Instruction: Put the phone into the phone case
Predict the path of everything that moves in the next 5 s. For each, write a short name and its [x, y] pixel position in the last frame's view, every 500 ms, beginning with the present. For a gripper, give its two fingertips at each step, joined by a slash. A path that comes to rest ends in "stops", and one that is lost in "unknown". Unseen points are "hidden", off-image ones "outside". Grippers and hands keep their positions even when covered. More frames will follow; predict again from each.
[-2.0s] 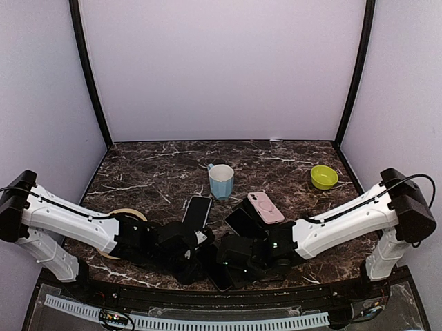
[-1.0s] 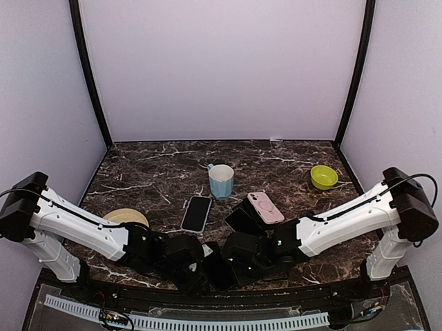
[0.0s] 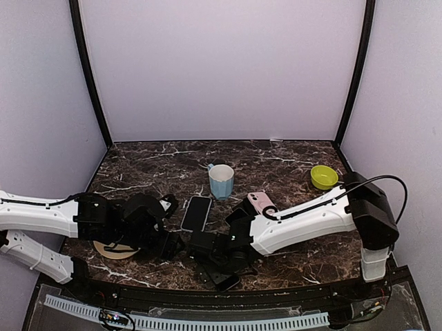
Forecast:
black phone in black case: [218, 268] [219, 268] [218, 268] [220, 262] [216, 240] [216, 239] [214, 241] [213, 242] [211, 237] [211, 233] [211, 238]
robot's left gripper: [165, 238]/[184, 246] [170, 243]/[188, 251] [175, 245]/[193, 252] [179, 245]/[200, 250] [193, 235]/[209, 237] [213, 232]/[215, 233] [212, 233]/[213, 235] [213, 232]/[212, 236] [218, 229]/[216, 238] [217, 236]/[218, 243] [217, 244]/[217, 247]
robot's right gripper: [206, 279]/[233, 264] [208, 278]/[231, 264] [208, 276]/[228, 264] [212, 272]/[231, 260] [209, 251]/[228, 236] [206, 252]/[224, 234] [222, 242]/[237, 215] [224, 271]/[226, 255] [221, 266]/[222, 262] [219, 257]/[221, 253] [227, 269]/[229, 256]

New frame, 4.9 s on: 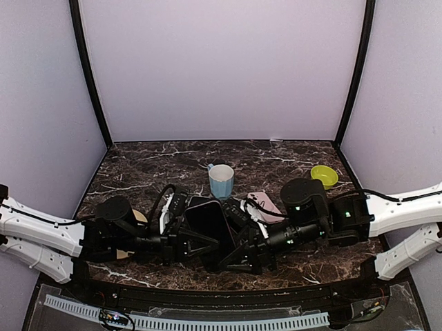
black phone in black case: [211, 236] [212, 246] [213, 242] [215, 241] [220, 255] [223, 260] [224, 263] [223, 265] [215, 264] [204, 266] [189, 261]
robot's left gripper: [218, 242]/[217, 244] [217, 251]/[216, 254] [218, 250]/[217, 256] [217, 246]/[217, 248] [222, 263]/[222, 266] [223, 260]/[223, 267] [210, 234]/[210, 239] [216, 248]/[217, 250] [208, 245]/[208, 247] [194, 223]/[208, 236] [155, 222]/[182, 230]
robot's right gripper: [220, 268]/[222, 255] [233, 269]/[233, 260] [228, 264]/[228, 263] [229, 261]/[229, 251] [225, 232]/[226, 228] [225, 235]/[225, 234] [226, 242]/[226, 240] [226, 244]/[226, 242] [227, 247]/[227, 246] [221, 247]/[221, 246] [196, 244]/[197, 244]

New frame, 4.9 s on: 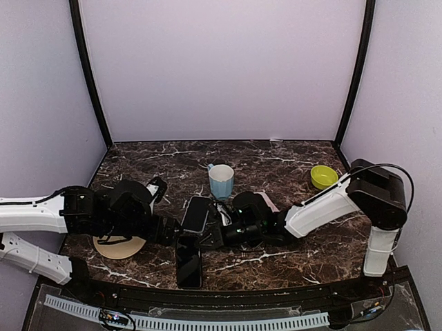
pink phone case: [266, 208] [266, 208] [266, 208] [266, 206] [262, 198] [256, 191] [239, 221] [233, 214] [233, 216] [221, 206] [199, 211]
robot's left gripper: [156, 221]/[182, 229] [159, 223]/[187, 234] [187, 218]/[213, 232] [193, 220]/[217, 234] [194, 220]/[217, 235] [203, 183]/[215, 212] [217, 209]/[217, 227] [221, 210]/[221, 214] [216, 217]/[217, 223] [210, 208]/[219, 226] [211, 204]/[213, 206]
robot's right gripper: [196, 244]/[197, 244] [203, 224]/[220, 221] [260, 203]/[284, 198] [257, 215]/[276, 211] [265, 211]/[276, 208] [248, 214]/[252, 202] [236, 248]/[233, 234] [243, 230]/[251, 200] [239, 217]/[239, 215] [227, 212]/[227, 211] [224, 212]/[229, 203]

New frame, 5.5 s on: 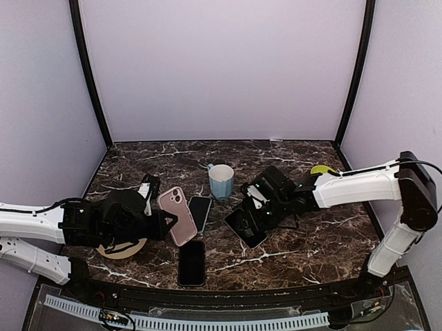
pink phone case: [178, 216] [174, 216] [173, 215] [173, 216] [179, 222] [183, 223] [183, 224] [185, 228] [193, 232] [228, 240] [244, 244]
black-screened phone: [247, 228] [243, 228] [243, 228] [244, 228] [240, 230] [236, 232] [237, 232] [238, 231] [244, 221] [267, 211] [263, 225]
robot's left gripper: [174, 218]/[176, 218] [169, 218]/[172, 218] [168, 217]/[171, 217] [168, 217]/[171, 218] [175, 224]/[177, 224] [179, 225]/[182, 225] [177, 223]/[179, 223] [177, 223]/[179, 224] [187, 233]/[189, 234] [236, 243]/[238, 243] [219, 240]/[245, 239]
robot's right gripper: [236, 229]/[258, 221] [229, 225]/[250, 215] [224, 231]/[244, 214] [225, 232]/[242, 214] [231, 225]/[240, 217] [227, 234]/[243, 219] [229, 244]/[248, 227] [228, 237]/[242, 224] [235, 230]/[252, 219] [262, 208]/[283, 204] [253, 226]/[274, 222]

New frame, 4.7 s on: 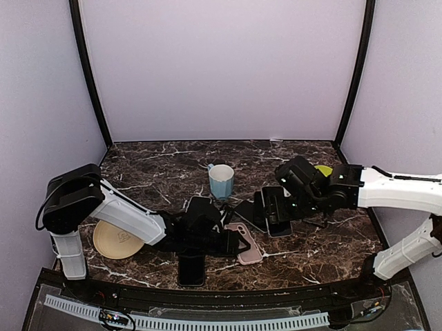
black-screened phone: [276, 211] [255, 232] [246, 240] stops
robot's left gripper: [236, 249]/[249, 247] [205, 229]/[232, 228] [187, 227]/[215, 228] [186, 229]/[214, 230] [186, 231]/[215, 233] [189, 236]/[217, 240] [200, 244]/[223, 250] [200, 244]/[223, 250] [194, 237]/[218, 243] [190, 236]/[213, 241] [197, 236]/[222, 241]
robot's right gripper: [265, 212]/[286, 209] [244, 234]/[265, 229] [233, 243]/[253, 236] [233, 243]/[253, 236] [233, 241]/[255, 234] [237, 233]/[261, 226] [259, 247]/[262, 247] [251, 251]/[263, 248] [234, 245]/[262, 237] [234, 250]/[255, 243] [238, 252]/[258, 244]

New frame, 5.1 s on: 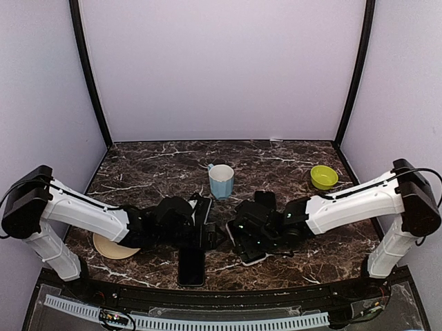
pink phone case: [247, 243] [242, 239] [239, 248] [234, 262] [230, 263] [228, 246] [227, 232] stops
black-screened phone: [247, 242] [242, 238] [239, 247] [234, 262] [230, 263] [228, 246] [227, 232] stops
empty black phone case: [265, 208] [265, 208] [265, 208] [265, 208] [265, 208] [265, 208] [265, 208] [265, 208] [267, 210] [267, 216] [259, 228]
robot's left gripper: [203, 237]/[226, 237] [225, 224]/[237, 222] [235, 230]/[238, 230] [235, 253]/[236, 257] [231, 255]/[230, 263] [202, 224]/[216, 244] [183, 223]/[202, 237] [184, 225]/[203, 239] [186, 229]/[205, 243] [190, 226]/[209, 241] [218, 229]/[233, 242]
robot's right gripper: [237, 250]/[258, 241] [235, 245]/[254, 232] [236, 256]/[256, 235] [237, 261]/[240, 248] [237, 258]/[237, 256] [234, 217]/[235, 216] [226, 215]/[233, 215] [245, 191]/[265, 187] [272, 198]/[278, 197] [274, 198]/[274, 198] [247, 210]/[247, 210]

